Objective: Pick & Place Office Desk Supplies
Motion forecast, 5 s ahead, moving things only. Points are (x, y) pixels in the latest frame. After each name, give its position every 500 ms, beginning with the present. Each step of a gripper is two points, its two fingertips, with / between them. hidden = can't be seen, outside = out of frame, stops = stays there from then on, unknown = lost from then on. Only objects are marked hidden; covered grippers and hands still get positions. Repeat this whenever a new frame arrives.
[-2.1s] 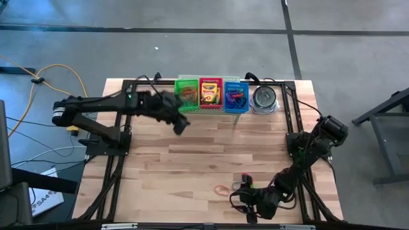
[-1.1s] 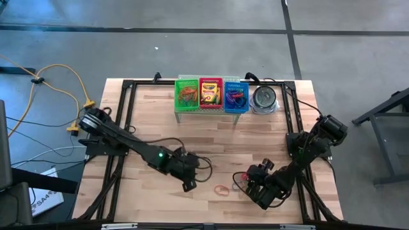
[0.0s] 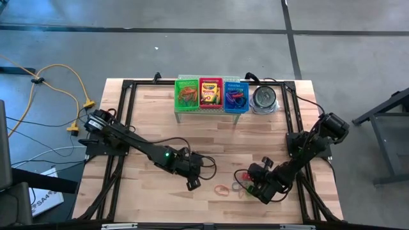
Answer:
red paper clip: (247, 178) hidden (241, 148) hidden hidden hidden hidden (235, 97) stops
robot's left gripper: (198, 167)/(200, 173) (197, 170)/(199, 176) (198, 171)/(200, 178) (202, 170)/(203, 177) (202, 170)/(203, 177) (202, 170)/(203, 177) (202, 170)/(203, 177) (202, 170)/(203, 177) (207, 172)/(208, 180) (219, 184)/(218, 191) (222, 180)/(222, 187)
robot's right gripper: (251, 175)/(251, 174) (249, 174)/(249, 174) (247, 147)/(247, 147) (240, 104)/(240, 104) (236, 92)/(236, 92) (235, 92)/(236, 91) (235, 95)/(239, 90) (237, 101)/(244, 93) (239, 142)/(245, 132) (244, 165)/(249, 156) (240, 171)/(245, 161)

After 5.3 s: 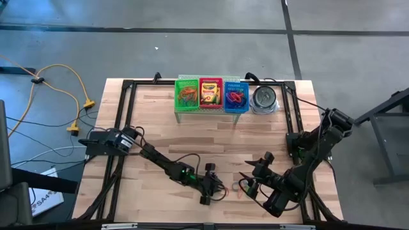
orange rubber band: (222, 190) (220, 189) (218, 188) hidden hidden (190, 92) stops
robot's left gripper: (222, 182)/(221, 189) (221, 185)/(221, 186) (219, 184)/(219, 184) (216, 168)/(216, 168) (199, 115)/(199, 115) (183, 87)/(183, 87) (184, 88)/(186, 89) (186, 95)/(191, 99) (196, 135)/(199, 140) (202, 170)/(203, 177) (208, 168)/(209, 174)
robot's right gripper: (240, 171)/(245, 161) (240, 171)/(245, 161) (240, 171)/(245, 161) (240, 171)/(244, 161) (239, 171)/(244, 161) (240, 170)/(245, 160) (239, 170)/(244, 160) (241, 175)/(244, 165) (252, 190)/(255, 181) (254, 191)/(257, 183) (251, 188)/(253, 179)

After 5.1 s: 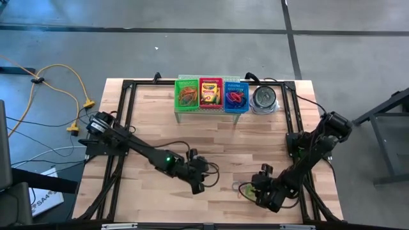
green paper clip: (250, 190) (250, 190) (248, 184) (247, 167) (246, 114) (232, 95) hidden (233, 93) stops
robot's left gripper: (208, 168)/(209, 174) (208, 169)/(209, 175) (207, 172)/(208, 179) (207, 187)/(208, 193) (210, 189)/(211, 196) (211, 188)/(212, 195) (209, 191)/(211, 197) (209, 192)/(210, 199) (211, 188)/(211, 195) (222, 182)/(222, 188) (232, 175)/(232, 182)
robot's right gripper: (251, 189)/(252, 180) (250, 187)/(252, 179) (250, 181)/(250, 180) (249, 161)/(249, 161) (252, 110)/(253, 110) (236, 90)/(237, 89) (234, 93)/(238, 89) (232, 95)/(240, 86) (235, 139)/(239, 127) (250, 171)/(254, 159) (253, 174)/(256, 163)

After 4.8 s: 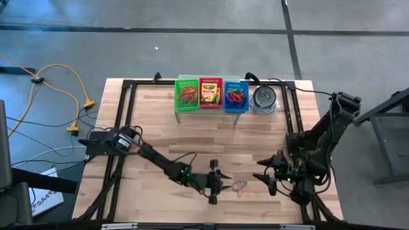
gray-blue rubber band: (239, 185) (239, 185) (239, 185) (239, 185) (239, 185) (235, 184) (229, 183) (219, 169) hidden hidden hidden
robot's left gripper: (232, 179)/(232, 186) (230, 184)/(229, 190) (233, 186)/(231, 192) (236, 180)/(236, 187) (235, 182)/(235, 188) (232, 182)/(232, 183) (228, 185)/(228, 185) (220, 170)/(220, 171) (201, 115)/(201, 115) (183, 92)/(183, 92) (183, 91)/(185, 93)
robot's right gripper: (253, 173)/(256, 162) (252, 173)/(256, 162) (250, 170)/(254, 159) (250, 170)/(254, 158) (249, 169)/(253, 157) (249, 169)/(253, 157) (249, 171)/(253, 159) (249, 174)/(252, 162) (247, 178)/(249, 166) (244, 185)/(247, 173) (244, 186)/(246, 174)

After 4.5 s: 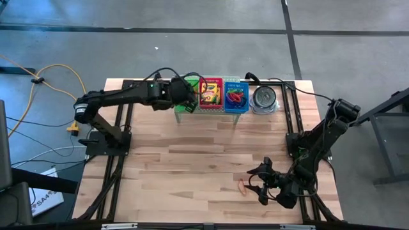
orange rubber band: (242, 187) (242, 187) (242, 187) (242, 187) (242, 187) (242, 187) (242, 187) (239, 188) (231, 191) (229, 190) (228, 190)
robot's left gripper: (183, 92)/(183, 92) (183, 91)/(185, 93) (187, 106)/(189, 108) (189, 142)/(190, 144) (199, 168)/(200, 170) (202, 170)/(203, 173) (203, 171)/(204, 174) (206, 168)/(207, 170) (218, 181)/(218, 183) (226, 189)/(226, 192) (228, 193)/(228, 195)
robot's right gripper: (244, 185)/(247, 173) (244, 186)/(246, 174) (246, 190)/(247, 177) (242, 188)/(243, 176) (242, 184)/(245, 172) (240, 183)/(243, 173) (242, 180)/(242, 178) (236, 186)/(236, 186) (231, 189)/(231, 189) (228, 187)/(228, 187) (228, 187)/(228, 187)

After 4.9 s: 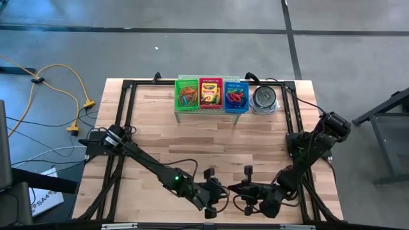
orange rubber band: (228, 190) (228, 189) (228, 190) (228, 190) (228, 190) (228, 190) (228, 191) (228, 192) (220, 174) (208, 142) (195, 106)
robot's left gripper: (227, 193)/(228, 196) (228, 189)/(229, 192) (227, 190)/(227, 193) (226, 190)/(227, 198) (230, 191)/(231, 200) (230, 194)/(231, 197) (230, 195)/(230, 195) (229, 196)/(229, 196) (226, 188)/(226, 188) (210, 137)/(210, 137) (184, 91)/(184, 91)
robot's right gripper: (228, 187)/(228, 187) (228, 185)/(228, 185) (228, 186)/(228, 186) (228, 186)/(228, 186) (228, 186)/(228, 186) (228, 186)/(228, 186) (228, 187)/(228, 187) (228, 192)/(228, 184) (240, 195)/(242, 182) (242, 195)/(244, 182) (236, 195)/(238, 182)

